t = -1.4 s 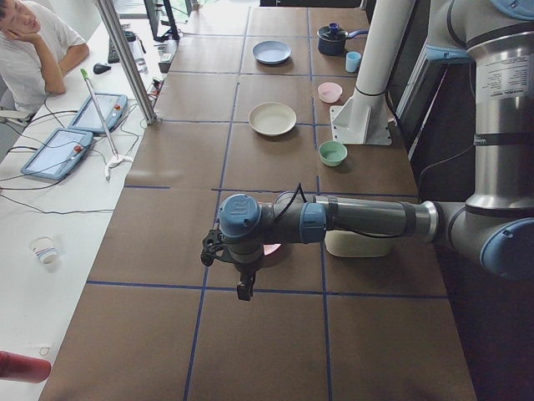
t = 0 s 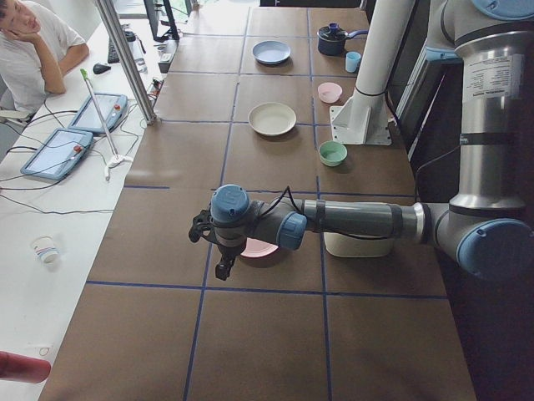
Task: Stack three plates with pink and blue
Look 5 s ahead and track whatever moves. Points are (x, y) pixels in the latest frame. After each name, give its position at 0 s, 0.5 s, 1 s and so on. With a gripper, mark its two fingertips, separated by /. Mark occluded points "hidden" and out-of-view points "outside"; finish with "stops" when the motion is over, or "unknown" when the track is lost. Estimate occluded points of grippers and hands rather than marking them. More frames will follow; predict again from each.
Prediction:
pink plate: (256, 228) (256, 228) (256, 228) (255, 218) (249, 176) (253, 148) (265, 129) (272, 118) stops
robot's left gripper: (227, 276)/(239, 249) (240, 267)/(243, 243) (250, 266)/(251, 244) (252, 254)/(252, 250) (250, 213)/(250, 211) (249, 159)/(249, 158) (271, 134)/(271, 133) (278, 129)/(278, 128) (269, 137)/(269, 126) (244, 164)/(248, 146) (236, 236)/(246, 213)

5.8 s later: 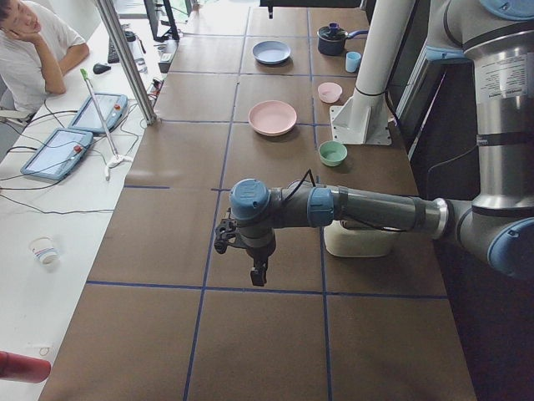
blue plate: (271, 52) (271, 52) (271, 52) (271, 52) (268, 53) (262, 57) (256, 69) (262, 88) (269, 106) (272, 116) (272, 116)
robot's right gripper: (269, 27)/(270, 21) (270, 41)/(271, 37) (272, 45)/(272, 43) (272, 46)/(273, 44) (271, 45)/(271, 45) (261, 45)/(261, 45) (262, 67)/(262, 66) (271, 94)/(271, 94) (273, 99)/(275, 97) (261, 83)/(265, 78) (243, 49)/(244, 42)

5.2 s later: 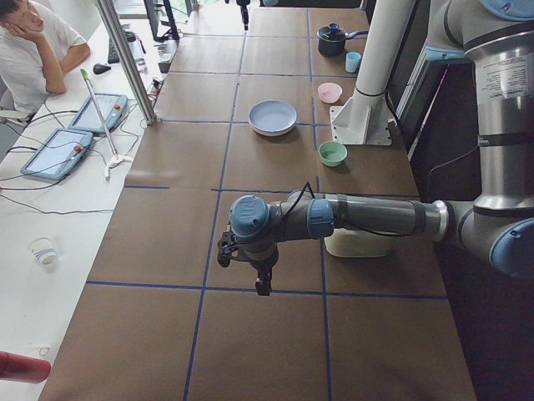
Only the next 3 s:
robot's right gripper: (245, 32)/(243, 25) (267, 13)/(264, 7) (276, 11)/(274, 5) stops

